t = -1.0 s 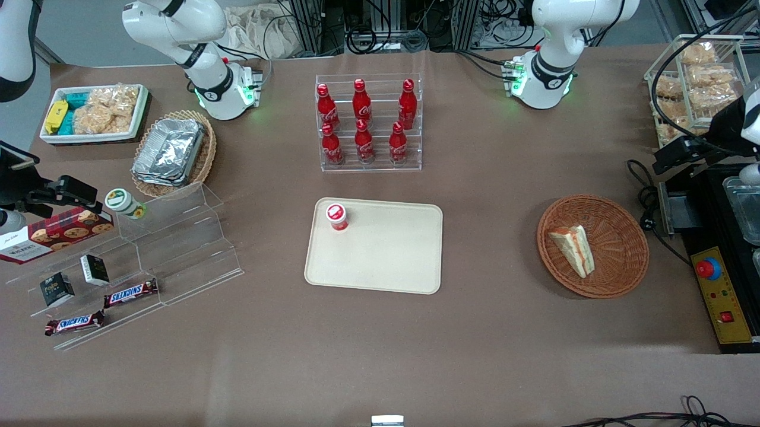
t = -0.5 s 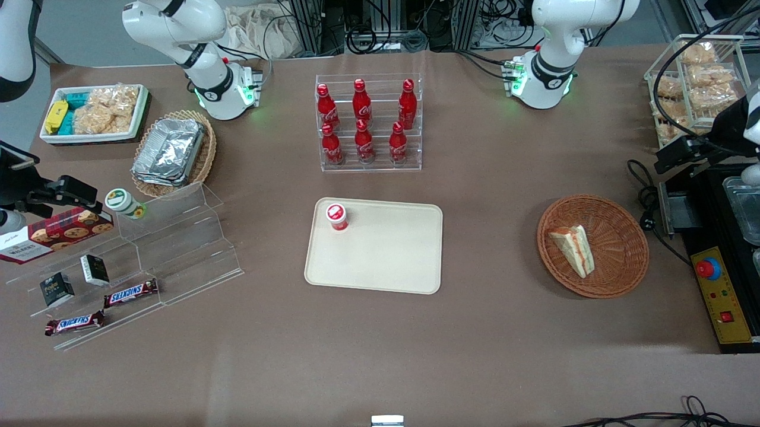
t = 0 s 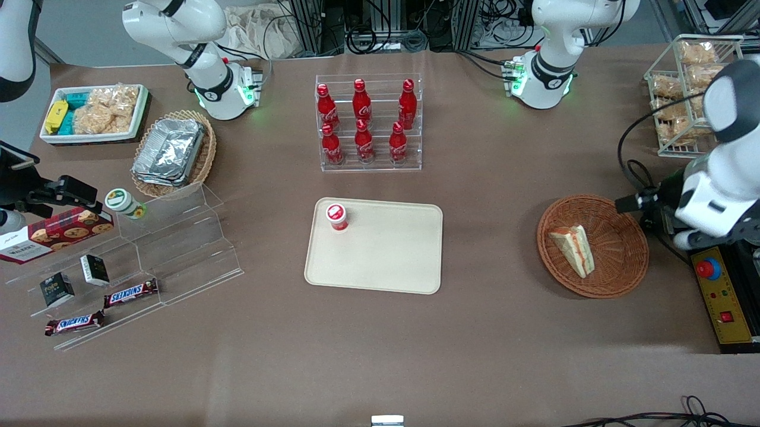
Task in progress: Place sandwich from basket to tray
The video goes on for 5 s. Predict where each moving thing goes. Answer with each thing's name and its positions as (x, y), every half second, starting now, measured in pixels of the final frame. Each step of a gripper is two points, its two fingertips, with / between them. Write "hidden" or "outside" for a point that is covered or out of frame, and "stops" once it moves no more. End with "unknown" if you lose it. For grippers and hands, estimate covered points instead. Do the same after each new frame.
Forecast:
wrapped triangular sandwich: (574, 250) (574, 250) (574, 250) (574, 250) (587, 235) (570, 198) (530, 180) hidden hidden hidden hidden
gripper: (621, 215)/(662, 206) (580, 252)/(612, 240) (564, 262)/(592, 249) (571, 259)/(585, 252) (590, 243)/(597, 241) (575, 200)/(583, 198) (495, 167)/(502, 164) (431, 216)/(437, 214) (414, 249)/(419, 247) (411, 258)/(422, 254) (419, 260)/(452, 244)

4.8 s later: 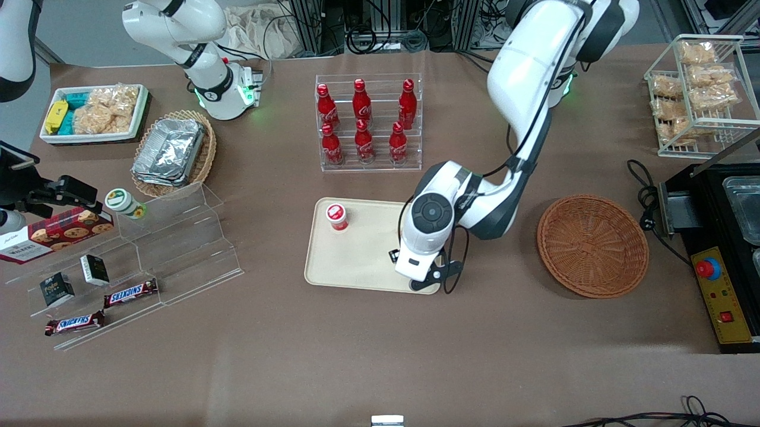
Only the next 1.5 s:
gripper: (405, 264)/(429, 253) (476, 240)/(512, 220) (588, 227)/(630, 211) (649, 200)/(697, 194)

